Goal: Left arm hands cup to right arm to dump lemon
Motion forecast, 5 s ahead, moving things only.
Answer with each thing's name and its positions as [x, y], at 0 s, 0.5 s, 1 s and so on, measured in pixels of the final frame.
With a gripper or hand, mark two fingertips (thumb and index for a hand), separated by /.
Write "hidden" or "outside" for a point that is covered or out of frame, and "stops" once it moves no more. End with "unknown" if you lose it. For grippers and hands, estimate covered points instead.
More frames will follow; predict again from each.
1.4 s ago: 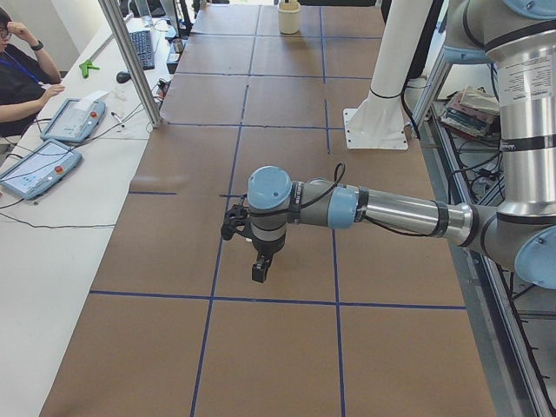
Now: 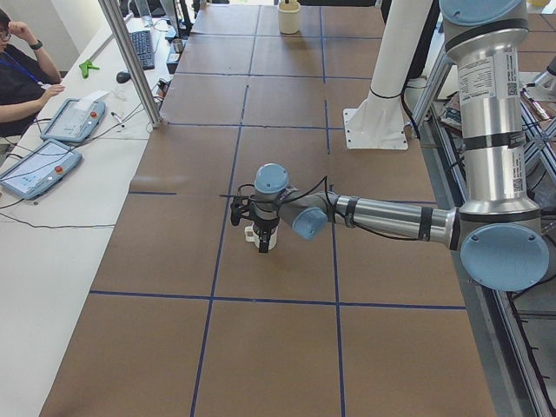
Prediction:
white mug with handle: [265, 238] [265, 238] [265, 237] [264, 234] [260, 211] [255, 187] [253, 164] [259, 139] [261, 124] [261, 116] [261, 109]
human hand on the left: [55, 86]/[65, 87] [38, 74]/[45, 72] [21, 61]/[25, 57] [6, 50]/[8, 44] [6, 51]/[6, 45] [6, 52]/[5, 46] stops
human hand on the right: [10, 30]/[9, 24] [18, 30]/[15, 23] [26, 30]/[22, 21] [32, 29]/[28, 20] stops
robot's left gripper: [263, 250]/[265, 226] [266, 252]/[268, 229] [266, 250]/[268, 235] [265, 240]/[266, 239] [263, 226]/[264, 225] [261, 193]/[261, 192] [258, 164]/[257, 164] [268, 134]/[268, 134] [272, 120]/[272, 119] [272, 111]/[272, 110] [271, 103]/[270, 102]
robot's right gripper: [287, 3]/outside [287, 3]/outside [287, 3]/outside [287, 3]/outside [284, 1]/outside [274, 2]/outside [261, 16]/[252, 10] [257, 39]/[245, 33] [263, 62]/[249, 56] [271, 74]/[257, 67] [284, 87]/[269, 78]

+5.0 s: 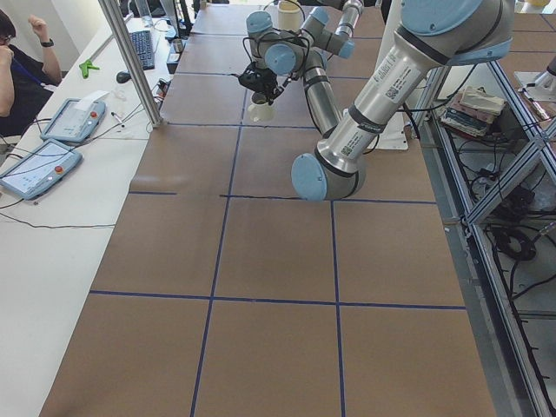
white mug with handle: [261, 109] [268, 100] [275, 92] [280, 86] [282, 85] [284, 85] [286, 83] [282, 78] [274, 64] [266, 49] [272, 36]
human hand on the left: [4, 50]/[2, 44] [4, 49]/[6, 42] [4, 47]/[11, 39] [2, 48]/[11, 38] [25, 66]/[34, 61] [49, 84]/[58, 85] [47, 84]/[57, 86] [45, 81]/[56, 84] [48, 79]/[58, 81] [50, 76]/[60, 79] [48, 75]/[57, 76]
human hand on the right: [33, 29]/[29, 19] [33, 29]/[29, 19] [33, 29]/[29, 19] [32, 28]/[28, 19] [29, 29]/[25, 20] [25, 30]/[20, 21] [18, 32]/[12, 24] [16, 32]/[10, 24] [16, 33]/[10, 25] [16, 33]/[10, 25] [15, 37]/[8, 30]
robot's left gripper: [271, 102]/[270, 102] [277, 94]/[277, 93] [285, 89]/[284, 88] [289, 83]/[289, 82] [291, 80]/[290, 80] [297, 81]/[288, 76] [297, 85]/[280, 72] [295, 117]/[283, 103] [291, 147]/[288, 131] [289, 161]/[289, 145] [282, 148]/[284, 131]
robot's right gripper: [284, 87]/[269, 78] [289, 91]/[274, 82] [289, 91]/[274, 82] [289, 91]/[274, 82] [290, 90]/[275, 81] [292, 90]/[278, 82] [292, 90]/[278, 83] [287, 88]/[274, 80] [273, 80]/[262, 71] [266, 60]/[258, 51] [277, 40]/[270, 32]

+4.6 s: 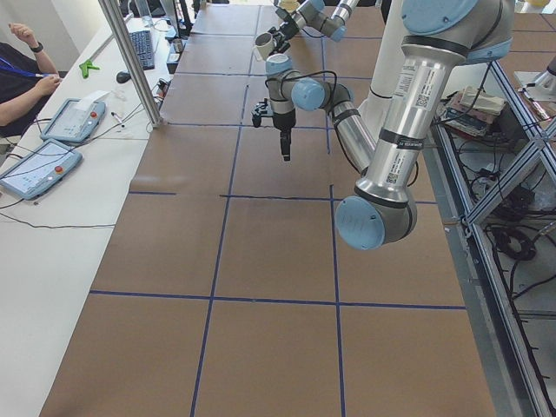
white mug with handle: [265, 47] [273, 34] [281, 21] [289, 10] [295, 2] hidden hidden hidden hidden hidden hidden
human hand on the left: [50, 76]/[60, 78] [47, 74]/[57, 75] [46, 75]/[55, 75] [45, 77]/[54, 78] [43, 77]/[51, 78] [33, 70]/[40, 72] [24, 64]/[29, 66] [25, 65]/[31, 67] [21, 63]/[27, 67] outside outside
human hand on the right: [16, 33]/[10, 25] [14, 38]/[8, 31] [19, 45]/[16, 42] [29, 54]/[31, 57] [35, 61]/[41, 68] [32, 60]/[38, 67] [30, 60]/[35, 67] [35, 63]/[41, 71] [37, 63]/[42, 71] outside outside
robot's left gripper: [288, 160]/[288, 145] [282, 146]/[283, 130] [282, 146]/[283, 130] [282, 145]/[283, 128] stops
robot's right gripper: [268, 56]/[260, 47] [279, 37]/[272, 30] [290, 24]/[284, 20] [299, 6]/[294, 6] outside/[295, 3] outside/[292, 2] outside outside outside stops

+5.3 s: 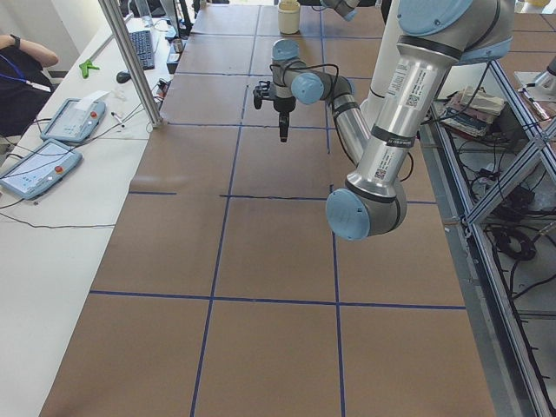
white mug with handle: hidden hidden hidden hidden hidden hidden [280, 4] [267, 14] [254, 24] [246, 30] hidden
human hand on the right: outside outside outside outside [45, 79]/[49, 89] [46, 82]/[47, 90] [45, 84]/[44, 90] [41, 82]/[40, 88] [37, 79]/[36, 86] stops
robot's left gripper: [283, 142]/[284, 125] [284, 142]/[285, 125] [284, 142]/[285, 125] [284, 142]/[285, 125] [284, 143]/[284, 126] [283, 143]/[284, 126] [283, 143]/[284, 126] [284, 142]/[284, 126] [283, 142]/[284, 126] [279, 143]/[279, 127] [275, 136]/[271, 120]
robot's right gripper: outside outside outside outside outside outside outside [268, 12]/[260, 7] [256, 27]/[247, 22] [248, 50]/[240, 43] [254, 77]/[247, 69]

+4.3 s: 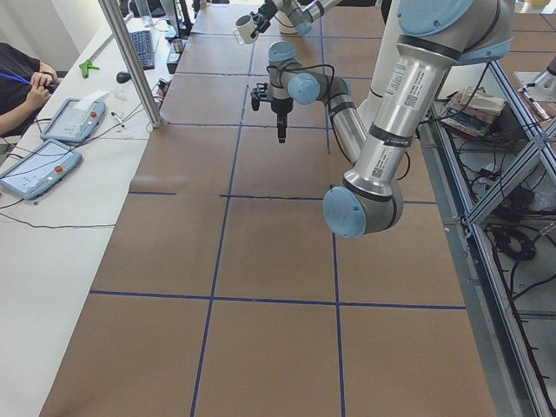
white mug with handle: [246, 30] hidden hidden hidden [260, 90] [262, 95] [264, 97] stops
human hand on the left: [36, 86]/[44, 87] [38, 86]/[46, 87] [39, 85]/[48, 87] [38, 83]/[47, 85] [35, 79]/[43, 81] stops
robot's left gripper: [281, 143]/[282, 127] [277, 140]/[275, 125] [273, 129]/[266, 114] [270, 128]/[262, 112] [268, 121]/[260, 106] [266, 110]/[259, 95] [265, 103]/[259, 88] [267, 104]/[261, 89] [270, 104]/[264, 90] [271, 103]/[267, 94] [272, 105]/[269, 96]
robot's right gripper: [249, 39]/[240, 34] [251, 67]/[243, 60] [260, 88]/[253, 78] [264, 94]/[256, 83] [266, 97]/[259, 86] [264, 103]/[257, 92] [268, 106]/[261, 95] stops

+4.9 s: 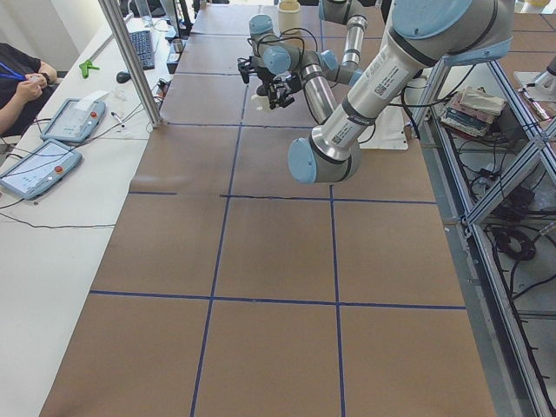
white mug with handle: [265, 98] [265, 98] [265, 98] [266, 98] [266, 98] [264, 98] [253, 105] [242, 112] [236, 127] [236, 151] [245, 174]
human hand on the left: [34, 77]/[43, 78] [34, 78]/[43, 80] [34, 79]/[42, 81] [33, 81]/[41, 82] [28, 75]/[36, 80] [23, 70]/[30, 78] stops
robot's left gripper: [272, 105]/[269, 96] [272, 104]/[269, 97] [271, 103]/[270, 98] [271, 101]/[270, 100] [271, 100]/[270, 100] [271, 99]/[270, 99] [269, 102]/[269, 101] [250, 111]/[250, 110] [229, 130]/[229, 130] [230, 156]/[230, 155] [245, 177]/[246, 176]
robot's right gripper: [269, 106]/[262, 94] [269, 106]/[262, 95] [269, 106]/[262, 95] [269, 107]/[262, 93] [270, 107]/[263, 94] [271, 108]/[264, 94] [272, 108]/[264, 94] [273, 108]/[265, 95] [271, 106]/[263, 93] [259, 103]/[251, 90] [247, 86]/[240, 75]

